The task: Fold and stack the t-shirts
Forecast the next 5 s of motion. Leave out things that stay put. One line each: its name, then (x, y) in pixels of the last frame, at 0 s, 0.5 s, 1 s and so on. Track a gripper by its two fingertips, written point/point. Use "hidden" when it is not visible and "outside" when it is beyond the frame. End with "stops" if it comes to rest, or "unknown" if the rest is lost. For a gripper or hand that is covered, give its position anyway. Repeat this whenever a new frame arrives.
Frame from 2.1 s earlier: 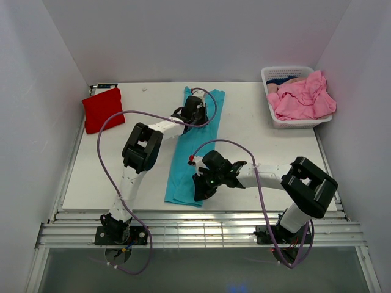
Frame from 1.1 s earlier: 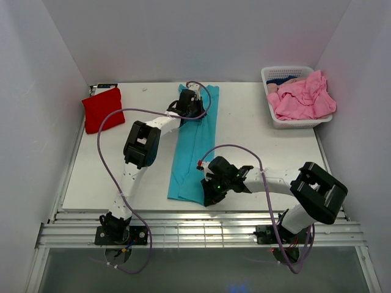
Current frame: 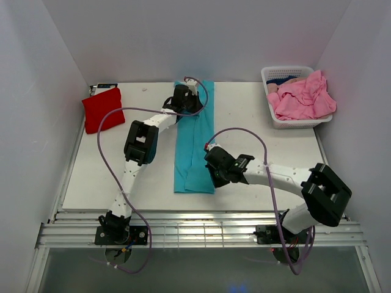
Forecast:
turquoise t-shirt: (194, 137) (194, 137) (194, 137) (194, 137) (194, 137) (194, 137) (194, 137) (195, 134) (195, 128) (196, 122) (197, 118)
robot's left gripper: (202, 106)/(202, 106) (172, 83)/(189, 81) (160, 162)/(176, 160) (162, 184)/(177, 179) (172, 188)/(183, 183) (175, 190)/(180, 187) (178, 190)/(178, 190) (178, 186)/(178, 186) (190, 161)/(190, 161) (191, 145)/(191, 145) (185, 129)/(185, 129)
robot's right gripper: (214, 183)/(214, 183) (209, 181)/(220, 177) (207, 186)/(216, 182) (207, 187)/(216, 184) (208, 186)/(216, 184) (205, 186)/(212, 184) (209, 186)/(210, 186) (212, 188)/(212, 188) (203, 164)/(203, 164) (208, 140)/(208, 140) (211, 127)/(211, 127)

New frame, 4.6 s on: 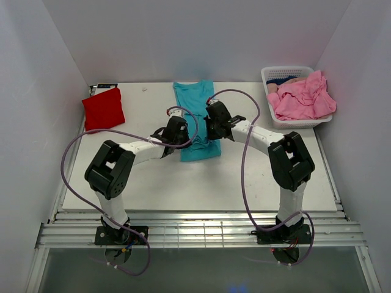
turquoise t-shirt: (197, 121) (198, 117) (199, 113) (199, 112) (199, 112) (199, 112) (199, 112) (199, 112) (198, 113) (198, 114) (198, 123)
robot's left gripper: (190, 141)/(190, 141) (187, 128)/(187, 128) (188, 124)/(188, 124) (191, 113)/(191, 113) (186, 117)/(191, 116) (186, 94)/(186, 94) (215, 130)/(215, 130) (212, 139)/(212, 139) (207, 145)/(207, 145) (203, 162)/(203, 162) (201, 129)/(201, 129)
robot's right gripper: (209, 136)/(209, 136) (212, 126)/(212, 126) (213, 114)/(213, 114) (214, 108)/(214, 108) (212, 114)/(220, 114) (221, 99)/(224, 98) (213, 121)/(213, 121) (209, 124)/(209, 124) (205, 121)/(205, 121) (204, 121)/(204, 121) (205, 132)/(205, 132)

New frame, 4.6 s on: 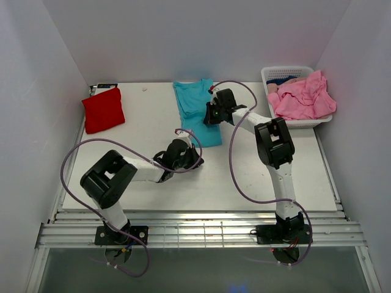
turquoise t-shirt: (198, 114) (198, 125) (198, 137) (199, 148) (199, 148) (199, 148) (199, 148) (199, 148) (199, 147) (200, 139) (201, 130)
robot's left gripper: (203, 160)/(203, 160) (198, 126)/(198, 126) (185, 138)/(185, 138) (170, 152)/(173, 151) (168, 171)/(184, 171) (171, 177)/(186, 177) (173, 178)/(186, 179) (176, 180)/(186, 181) (181, 183)/(181, 183) (186, 163)/(186, 163) (189, 141)/(189, 141)
robot's right gripper: (204, 122)/(204, 122) (204, 134)/(204, 134) (202, 152)/(202, 152) (203, 159)/(208, 157) (210, 173)/(221, 170) (210, 178)/(221, 176) (209, 182)/(220, 180) (208, 183)/(219, 181) (213, 183)/(213, 183) (211, 171)/(211, 171) (213, 142)/(213, 142)

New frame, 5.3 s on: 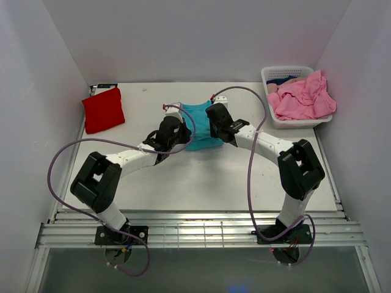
turquoise t-shirt: (201, 126) (199, 118) (199, 116) (199, 115) (199, 115) (200, 115) (200, 115) (200, 117) (198, 128) (199, 135) (200, 141)
robot's left gripper: (190, 131)/(190, 131) (185, 115)/(185, 115) (188, 113)/(188, 113) (188, 104)/(188, 104) (182, 104)/(192, 103) (191, 88)/(191, 88) (201, 118)/(201, 118) (200, 124)/(200, 124) (199, 139)/(199, 139) (199, 144)/(199, 144) (179, 106)/(191, 106)
robot's right gripper: (216, 130)/(216, 130) (213, 115)/(213, 115) (214, 110)/(214, 110) (213, 104)/(213, 104) (211, 102)/(221, 101) (215, 92)/(215, 92) (204, 112)/(204, 112) (200, 110)/(200, 110) (200, 113)/(200, 113) (206, 107)/(207, 107) (209, 113)/(209, 113)

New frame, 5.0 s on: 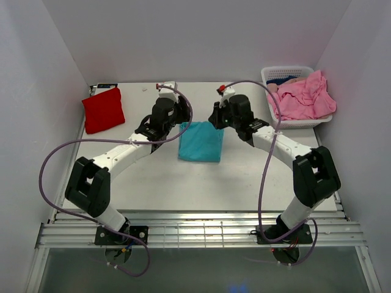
turquoise t-shirt: (200, 142) (200, 142) (199, 142) (199, 142) (199, 142) (200, 142) (199, 139) (187, 120) (159, 122) (140, 108) (125, 102)
robot's left gripper: (178, 109)/(190, 108) (172, 128)/(186, 127) (169, 145)/(185, 142) (179, 145)/(192, 141) (188, 143)/(198, 140) (198, 143)/(206, 141) (199, 141)/(199, 141) (184, 118)/(184, 118) (154, 120)/(154, 120) (135, 103)/(135, 103) (117, 94)/(118, 94)
robot's right gripper: (209, 119)/(209, 119) (208, 145)/(208, 145) (207, 149)/(207, 149) (207, 149)/(207, 149) (207, 150)/(207, 150) (206, 150)/(206, 150) (204, 151)/(207, 150) (213, 144)/(218, 143) (214, 152)/(219, 150) (211, 158)/(216, 156) (209, 162)/(214, 160)

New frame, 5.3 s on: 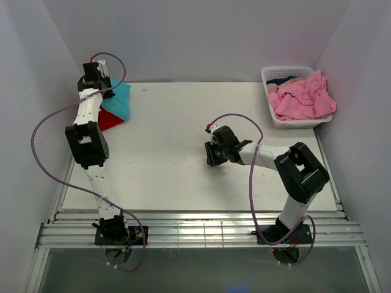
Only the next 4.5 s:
turquoise t-shirt: (115, 99) (107, 96) (101, 102) (105, 96) (108, 92) (110, 92) (112, 98) (108, 100) (105, 101) (103, 106)
robot's left gripper: (110, 95)/(111, 95) (100, 93)/(100, 93) (96, 100)/(97, 100) (104, 98)/(105, 98) (107, 88)/(108, 88) (109, 86)/(110, 85) (110, 96)/(110, 96) (99, 100)/(100, 100) (98, 104)/(99, 103) (96, 111)/(96, 111)
robot's right gripper: (208, 162)/(212, 160) (207, 163)/(211, 161) (205, 164)/(210, 162) (204, 164)/(208, 162) (202, 165)/(206, 163) (200, 166)/(204, 164) (199, 166)/(203, 164) (198, 166)/(202, 164) stops

